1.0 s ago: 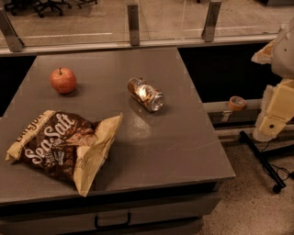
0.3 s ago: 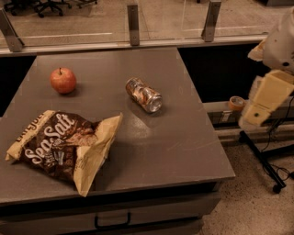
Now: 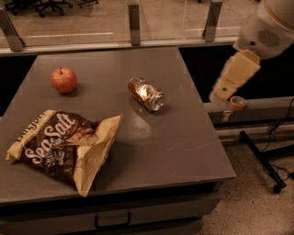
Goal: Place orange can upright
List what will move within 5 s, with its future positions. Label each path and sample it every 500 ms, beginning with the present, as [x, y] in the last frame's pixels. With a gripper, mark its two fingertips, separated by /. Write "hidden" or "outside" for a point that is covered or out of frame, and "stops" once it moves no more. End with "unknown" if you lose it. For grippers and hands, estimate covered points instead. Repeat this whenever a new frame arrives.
orange soda can: [147, 94] [145, 95] [147, 95] [144, 95] [145, 95] [146, 95] [146, 95] [145, 94] [145, 93] [146, 82] [142, 70]
robot gripper: [215, 100]/[235, 47] [175, 82]/[211, 44] [139, 77]/[186, 48] [136, 77]/[185, 50] [132, 84]/[181, 57] [124, 92]/[174, 65] [119, 98]/[165, 73] [121, 99]/[156, 79] [128, 95]/[147, 82] [129, 80]/[146, 69] [128, 63]/[139, 54]

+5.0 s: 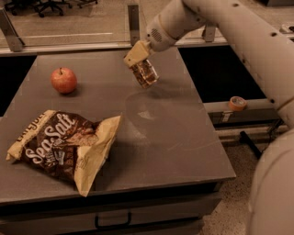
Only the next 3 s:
orange soda can: [142, 70] [152, 66] [159, 66] [161, 70] [162, 72] [164, 77] [165, 81]
robot gripper: [128, 63]/[139, 54] [141, 57]/[148, 49] [152, 57]/[157, 48] [156, 62]/[160, 52] [157, 66]/[160, 56] [160, 74]/[166, 59] [166, 84]/[182, 56]

